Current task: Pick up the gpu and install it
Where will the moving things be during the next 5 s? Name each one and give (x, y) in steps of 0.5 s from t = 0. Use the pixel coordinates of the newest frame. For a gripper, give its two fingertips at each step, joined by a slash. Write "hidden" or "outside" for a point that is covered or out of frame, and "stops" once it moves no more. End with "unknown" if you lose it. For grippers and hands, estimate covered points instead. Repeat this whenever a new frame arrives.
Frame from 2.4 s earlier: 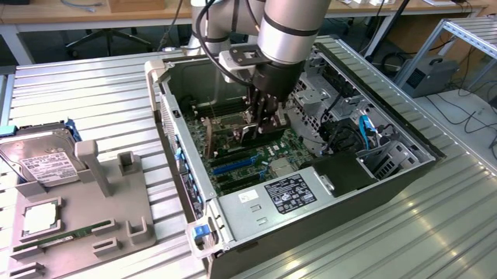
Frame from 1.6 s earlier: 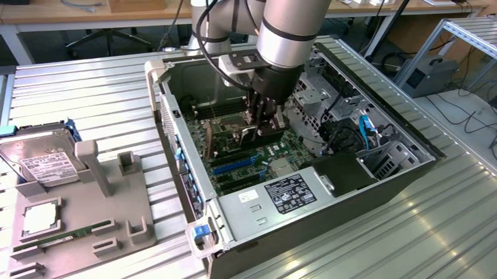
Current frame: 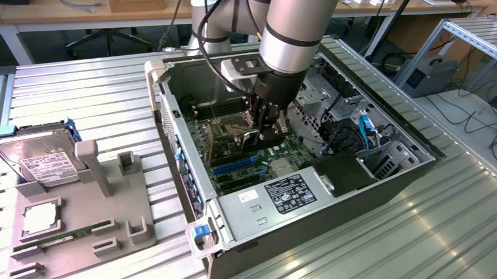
robot gripper: (267, 139)/(264, 133) (265, 139)/(262, 134) (263, 140)/(260, 135) (262, 141)/(259, 135) (261, 141)/(258, 136) stops

